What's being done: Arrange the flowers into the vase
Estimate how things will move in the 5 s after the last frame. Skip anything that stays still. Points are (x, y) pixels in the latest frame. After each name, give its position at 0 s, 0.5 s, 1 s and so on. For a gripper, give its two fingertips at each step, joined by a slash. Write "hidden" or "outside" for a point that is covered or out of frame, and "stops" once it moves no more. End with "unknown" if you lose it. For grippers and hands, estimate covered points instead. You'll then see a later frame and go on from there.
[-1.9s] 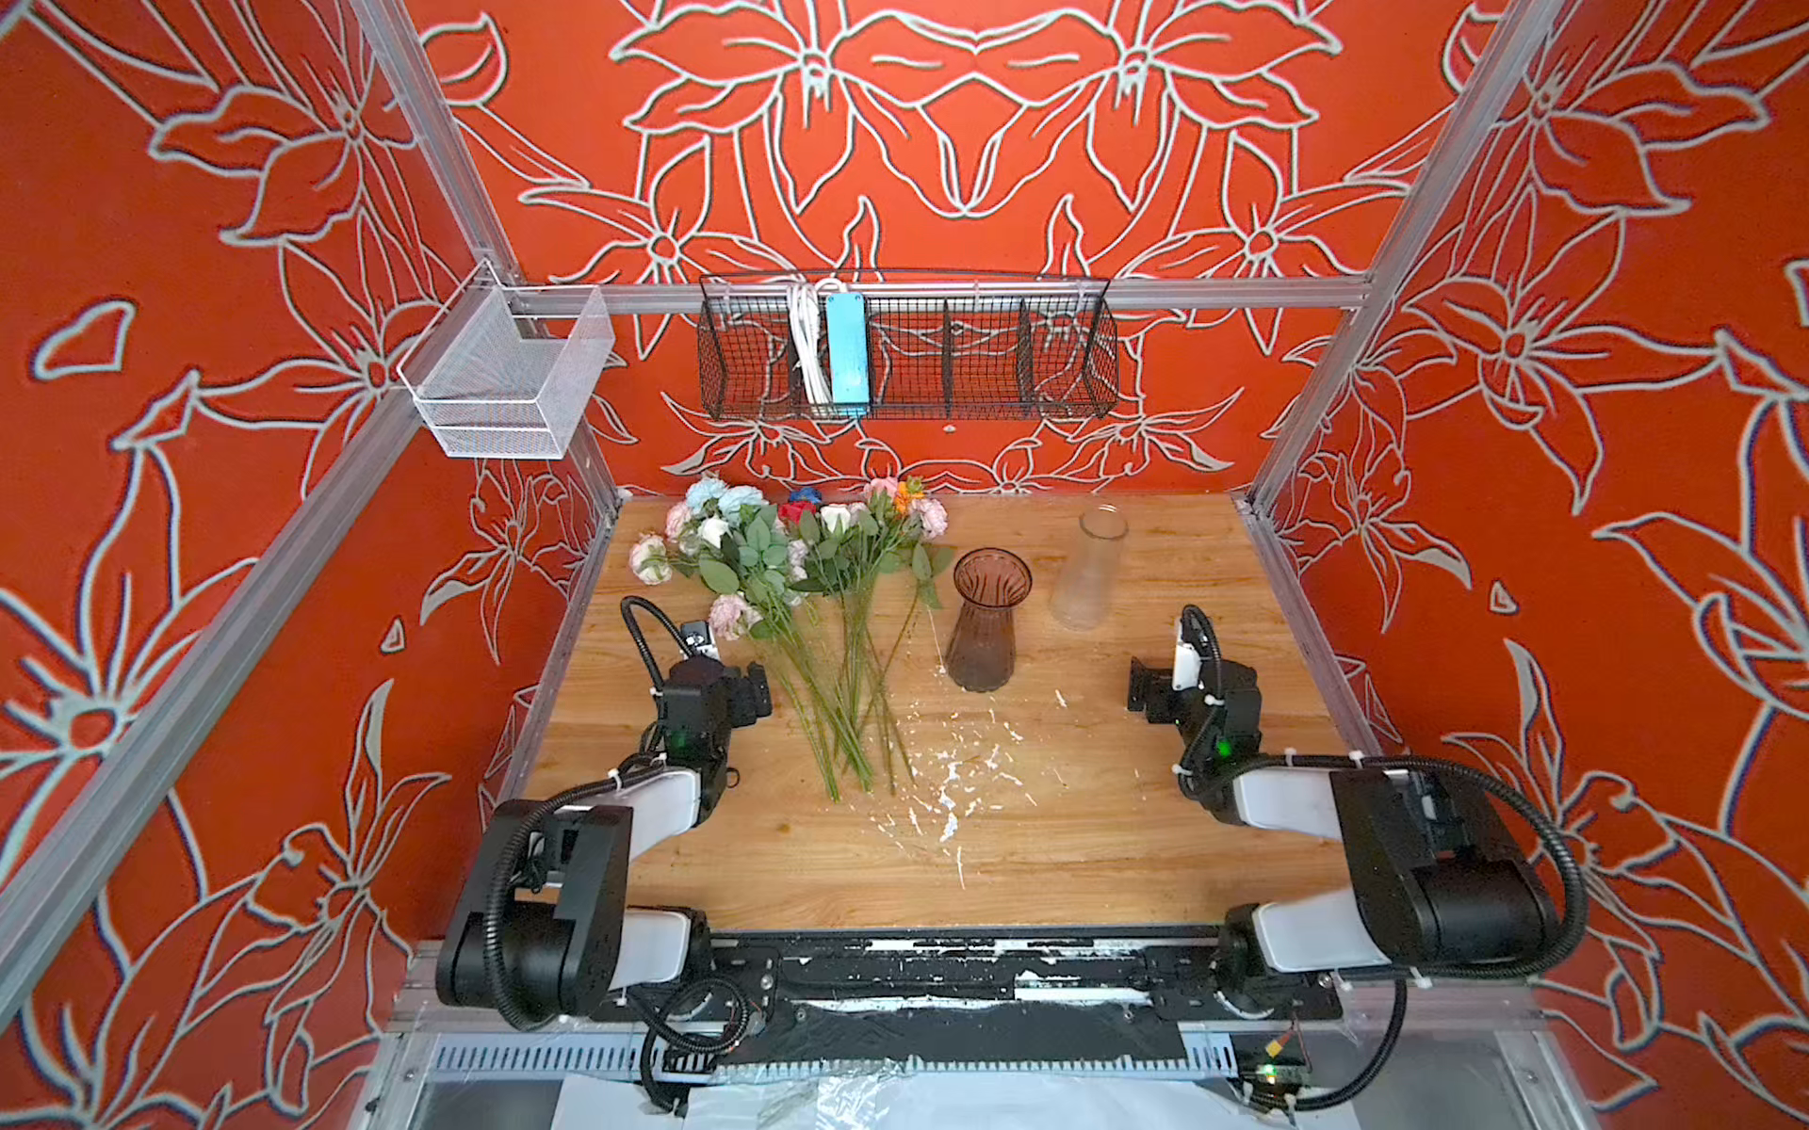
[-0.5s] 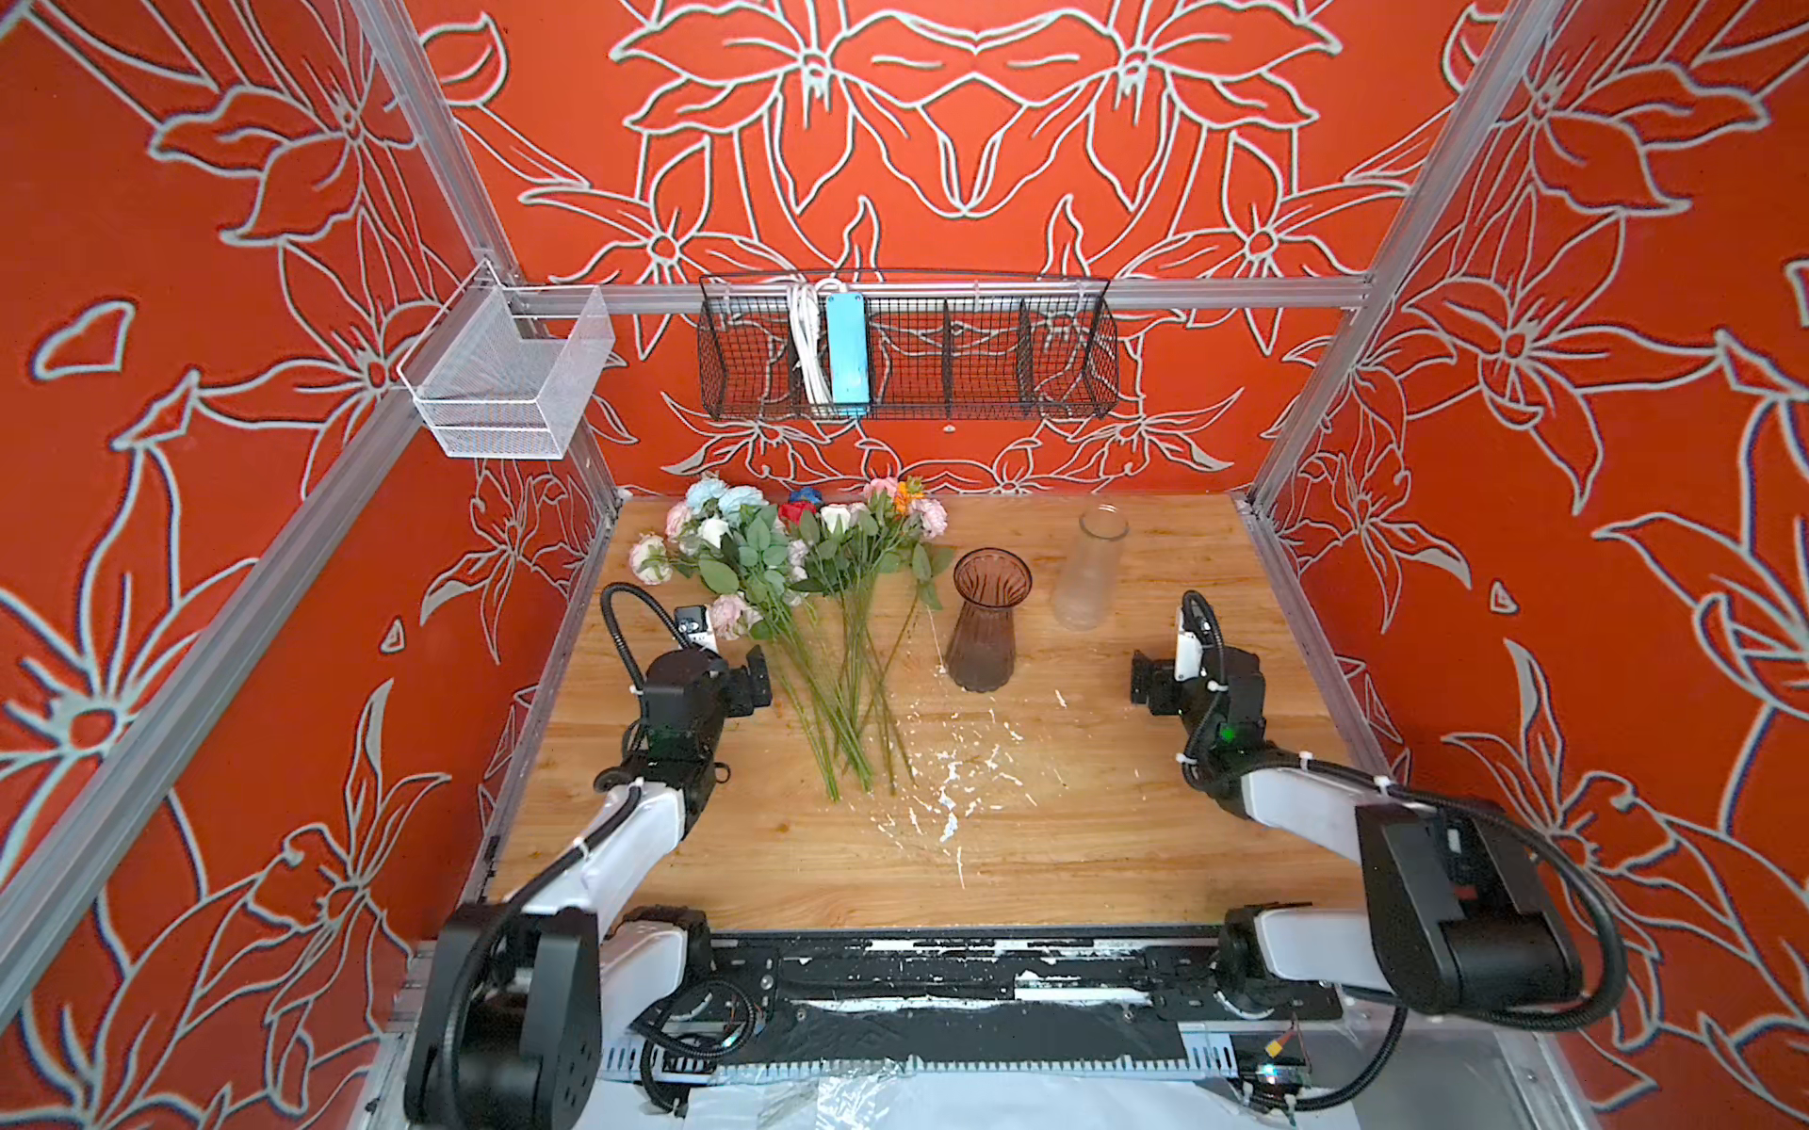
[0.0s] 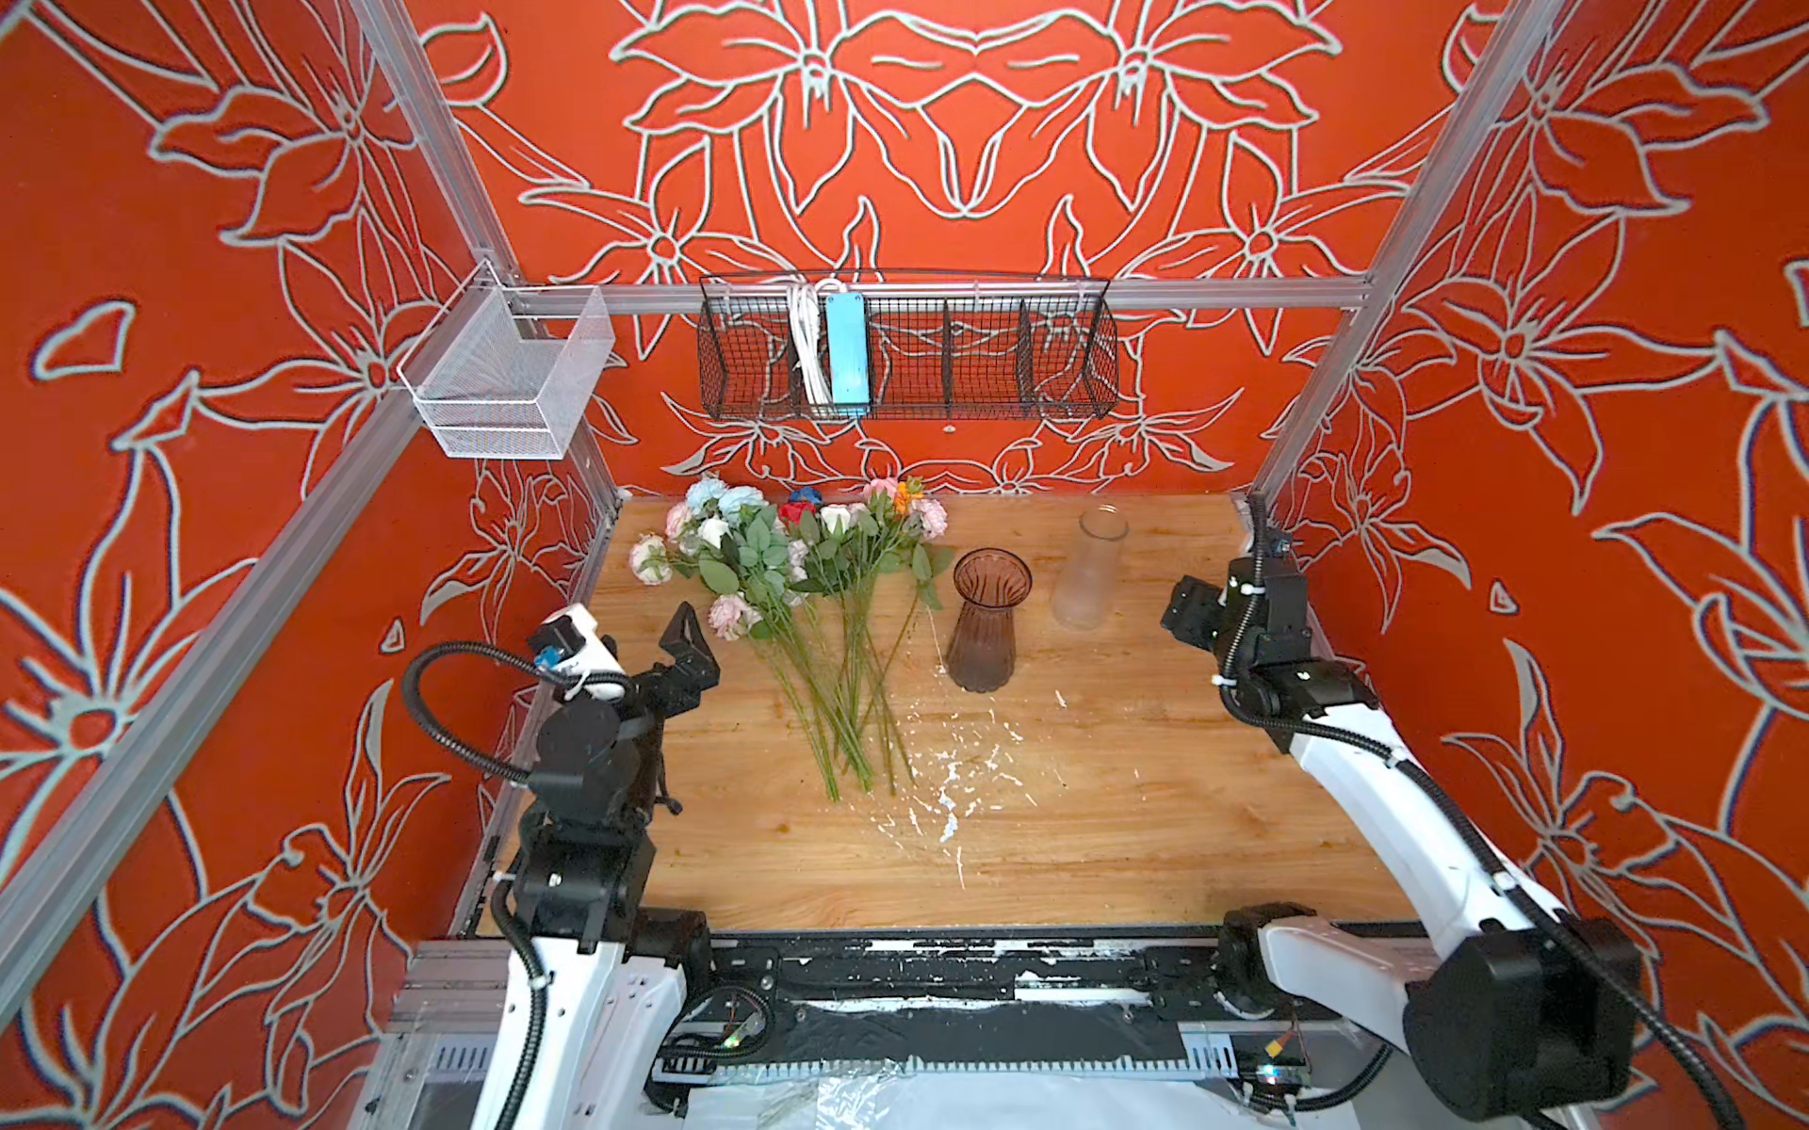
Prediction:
brown ribbed glass vase: (984, 619) (984, 619) (984, 619) (984, 619) (984, 619) (984, 619) (985, 617) (997, 619) (1035, 663) (1056, 689) (1052, 687)
robot's left gripper: (616, 637)/(690, 607) (661, 643)/(718, 604) (731, 591)/(768, 556) (772, 603)/(809, 570) (788, 614)/(821, 581) (792, 609)/(823, 575) (790, 610)/(820, 576) (783, 608)/(812, 573) (786, 609)/(814, 578) (863, 628)/(907, 620) (863, 710)/(909, 707)
robot's right gripper: (1177, 587)/(1233, 608) (1151, 621)/(1190, 636) (1107, 634)/(1138, 641) (1073, 604)/(1103, 611) (1008, 552)/(1046, 559) (1010, 561)/(1046, 565) (1012, 574)/(1023, 575) (1022, 572)/(1029, 574) (1066, 626)/(1072, 628) (1086, 654)/(1098, 658) (1070, 643)/(1099, 654)

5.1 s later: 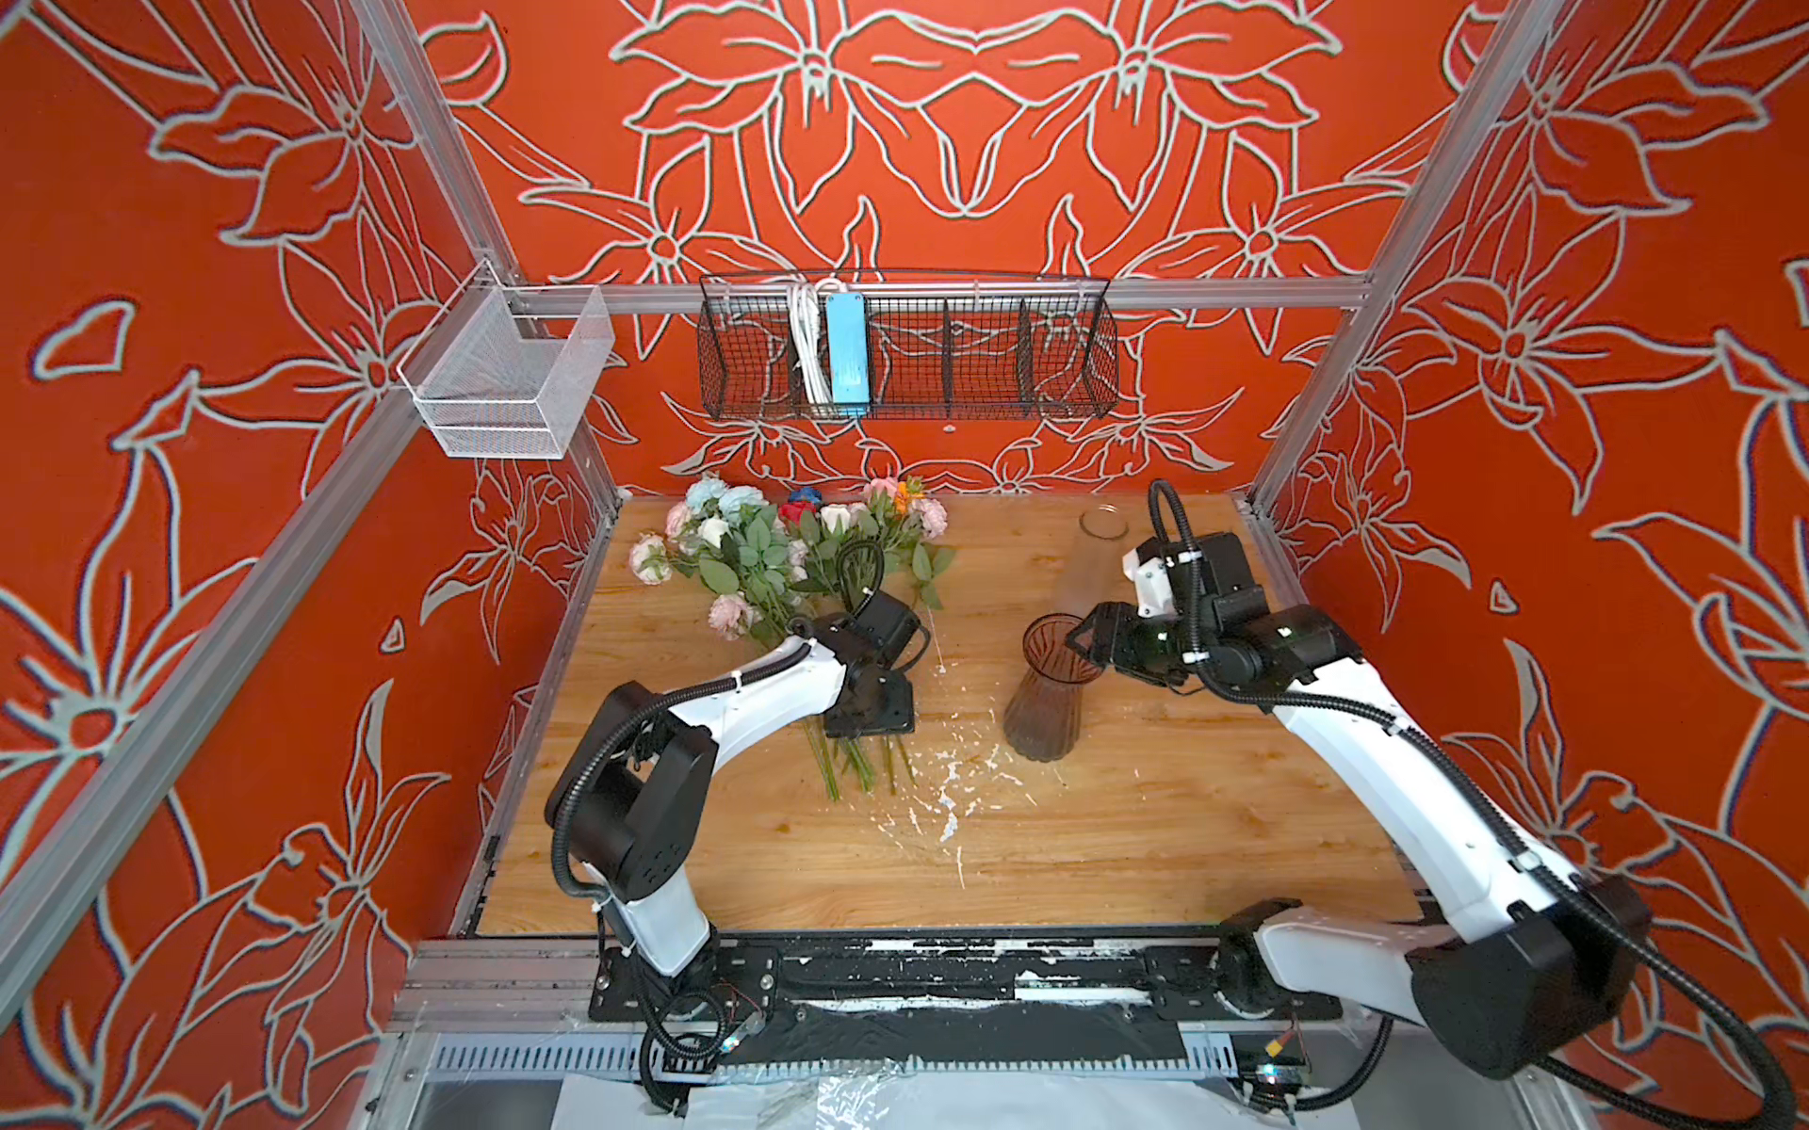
red rose with light green leaves: (902, 582) (902, 582) (902, 582) (902, 582) (916, 582) (941, 585) (947, 550) (996, 411) (1091, 386) (1130, 482) (1136, 512)
robot's left gripper: (855, 726)/(902, 723) (790, 759)/(838, 748) (851, 625)/(891, 622) (886, 630)/(910, 635) (933, 616)/(936, 616) (954, 614)/(956, 614) (950, 629)/(952, 629) (966, 544)/(968, 545) (1107, 497)/(1109, 500) (1090, 599)/(1093, 601) (1064, 610)/(1079, 624)
robot's right gripper: (1069, 640)/(1105, 653) (1097, 635)/(1136, 646) (1118, 672)/(1150, 679) (1123, 700)/(1154, 706) (1129, 699)/(1160, 705) (1132, 699)/(1162, 705) (1145, 710)/(1175, 716) (1139, 757)/(1174, 769) (1132, 752)/(1166, 768) (1128, 747)/(1168, 764) (1131, 731)/(1172, 745)

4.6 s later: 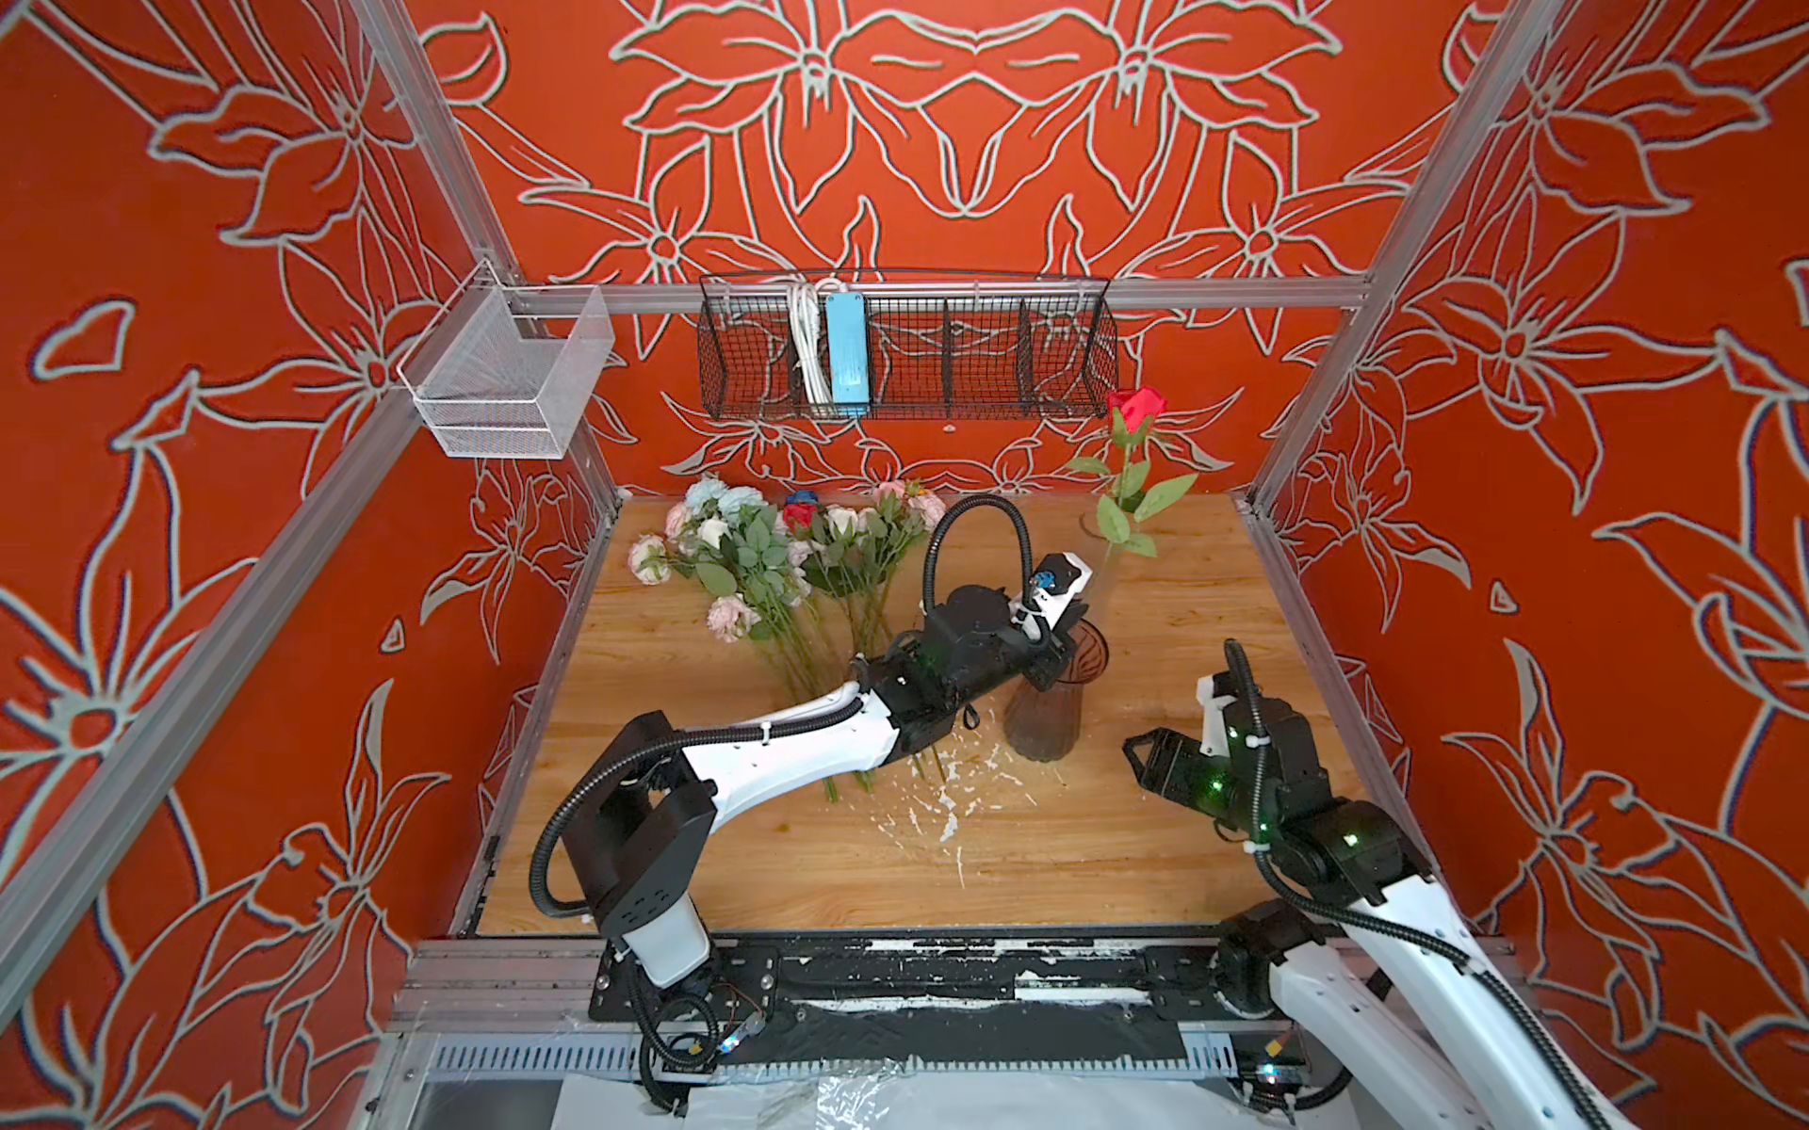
red rose with light green leaves: (1125, 500) (1139, 515) (1153, 531) stops
red rose with darker leaves: (842, 602) (842, 602) (842, 602) (842, 602) (842, 602) (842, 602) (842, 602) (839, 602) (830, 593) (820, 568) (918, 450)
robot's left gripper: (1083, 606)/(1086, 609) (1062, 600)/(1078, 615) (918, 570)/(956, 578) (801, 663)/(827, 650) (759, 667)/(780, 649) (765, 668)/(786, 652) (828, 604)/(846, 595) (843, 603)/(845, 601) (843, 610)/(845, 609) (833, 583)/(835, 582) (946, 506)/(948, 507)

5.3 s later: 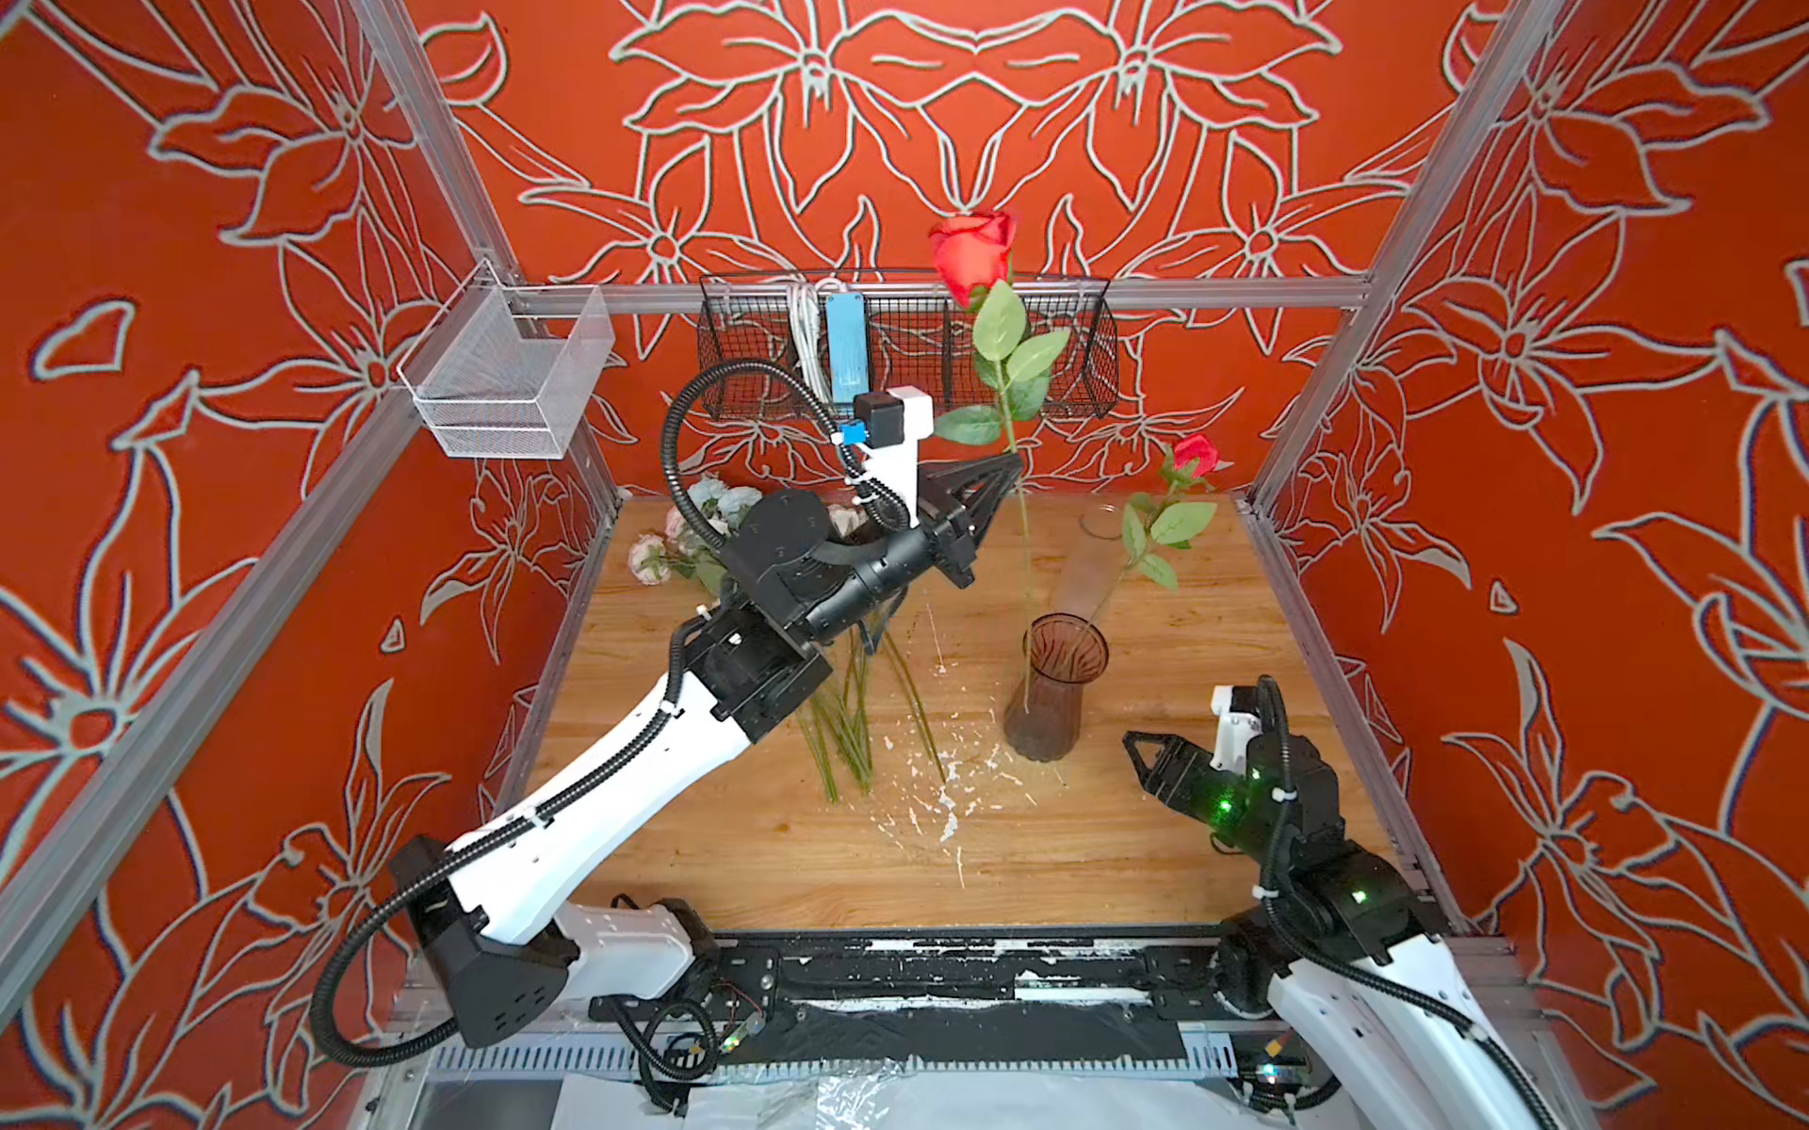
red rose with darker leaves: (1001, 362) (1094, 328) (1094, 457) (1101, 517) (1117, 505) stops
blue rose: (828, 588) (828, 588) (828, 588) (828, 588) (828, 588) (828, 588) (828, 588) (828, 588) (824, 581) (835, 549) (908, 475)
robot's left gripper: (1018, 459)/(1019, 460) (1096, 420)/(1098, 422) (1076, 535)/(1078, 537) (1065, 573)/(1083, 585) (1010, 587)/(1038, 606) (860, 601)/(898, 596) (845, 597)/(868, 586) (862, 597)/(865, 596) (862, 604)/(863, 603) (871, 613)/(873, 612) (915, 573)/(917, 574)
robot's right gripper: (1127, 738)/(1158, 753) (1126, 734)/(1158, 750) (1123, 735)/(1157, 751) (1118, 740)/(1151, 756) (1116, 740)/(1149, 756) (1130, 761)/(1139, 765) (1128, 761)/(1138, 766) (1121, 756)/(1132, 761) (1126, 751)/(1139, 755) (1133, 738)/(1146, 741) (1140, 678)/(1149, 677)

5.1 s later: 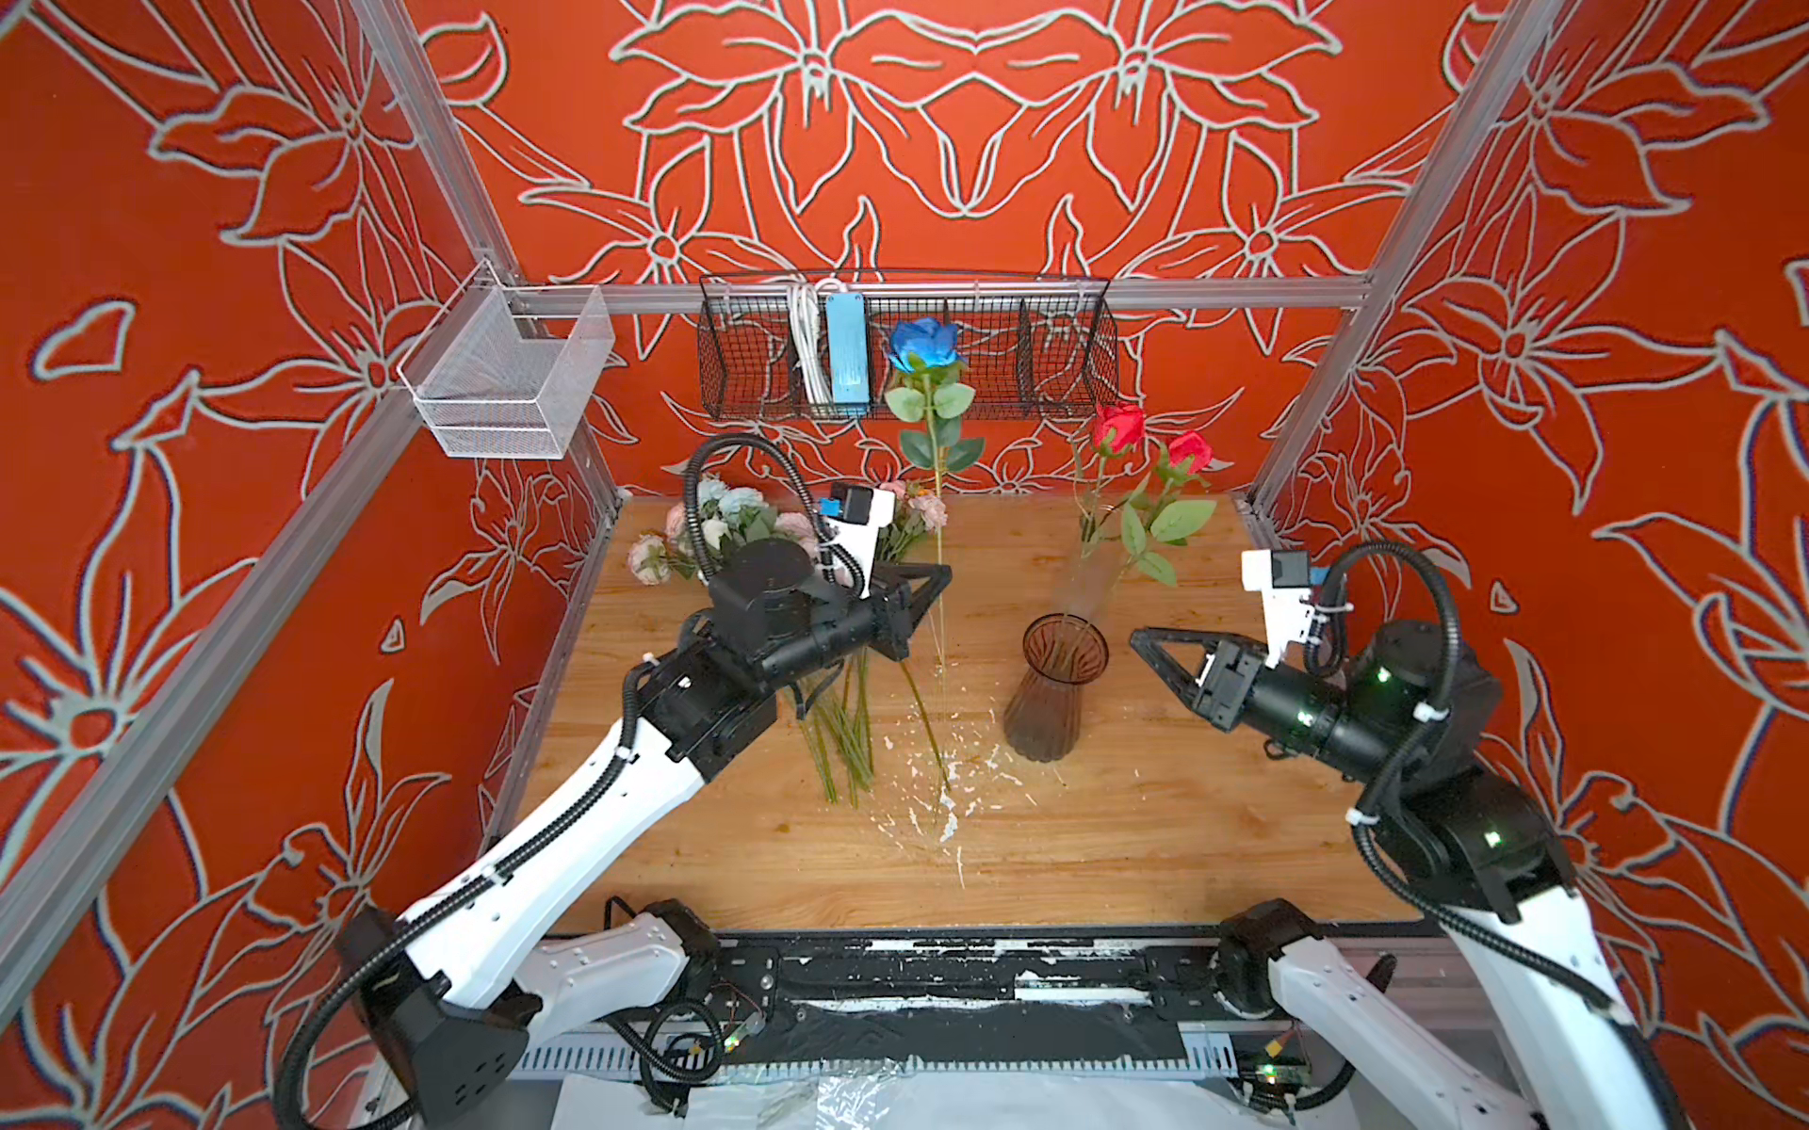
blue rose: (933, 452) (964, 531) (947, 527) (942, 519) (987, 482) (1186, 347) (1129, 432) (1014, 500) stops
robot's left gripper: (948, 574)/(950, 575) (962, 633)/(964, 634) (947, 633)/(949, 634) (937, 628)/(939, 629) (853, 603)/(908, 612) (815, 594)/(871, 590) (815, 595)/(871, 588) (813, 594)/(869, 587) (809, 598)/(865, 582) (823, 619)/(872, 601) (862, 620)/(893, 608)
robot's right gripper: (1129, 637)/(1137, 636) (988, 592)/(1004, 584) (941, 579)/(958, 573) (925, 577)/(929, 575) (970, 552)/(973, 551) (1159, 399)/(1164, 397) (1092, 500)/(1098, 498) (1077, 567)/(1108, 559) (1139, 621)/(1171, 617) (1144, 755)/(1177, 761) (1104, 765)/(1135, 772)

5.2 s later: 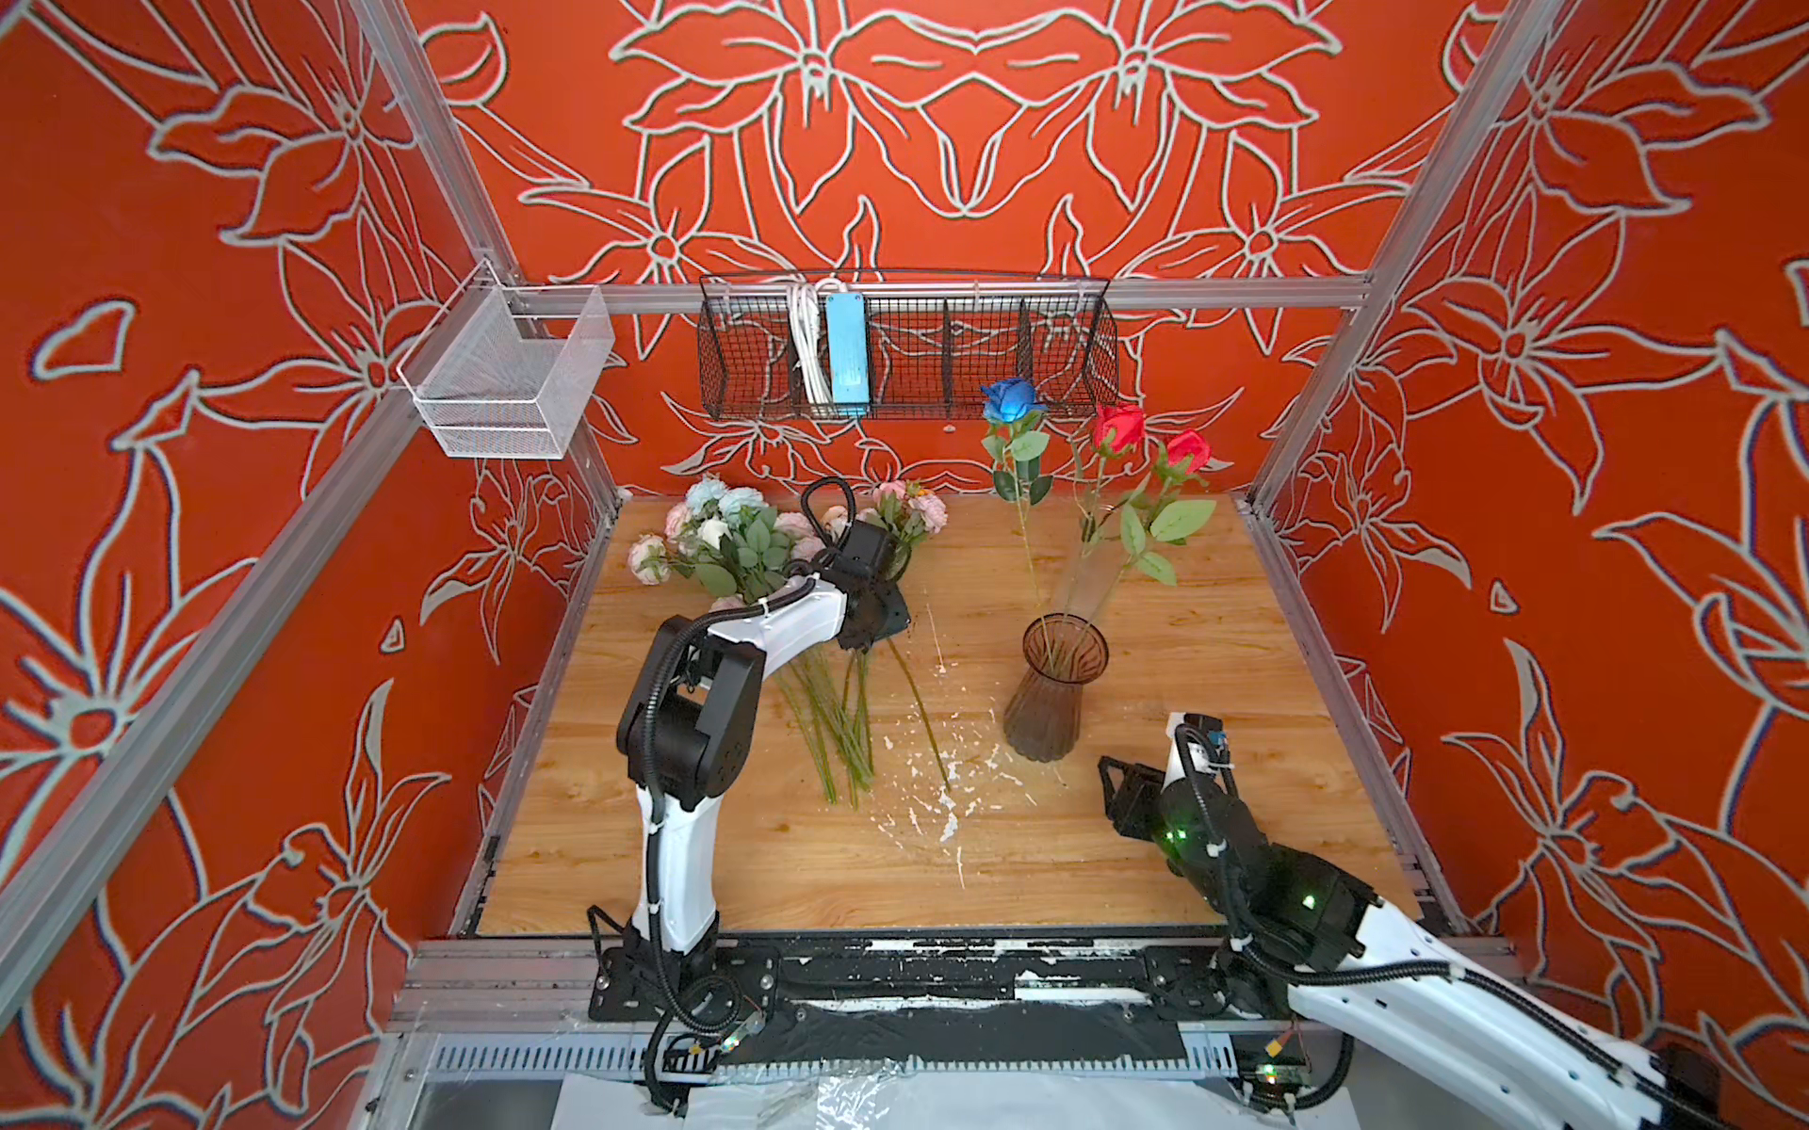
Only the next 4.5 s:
white rose: (882, 624) (882, 624) (879, 629) (860, 617) (854, 503) (986, 386) (1090, 358) (1097, 401) (1096, 509) (1136, 540)
robot's left gripper: (874, 627)/(896, 618) (876, 629)/(897, 619) (882, 629)/(884, 628) (869, 625)/(871, 625) (874, 565)/(875, 565) (1028, 503)/(1030, 505) (1091, 444)/(1094, 445) (1105, 519)/(1107, 521) (1082, 573)/(1090, 580) (1016, 580)/(1051, 605)

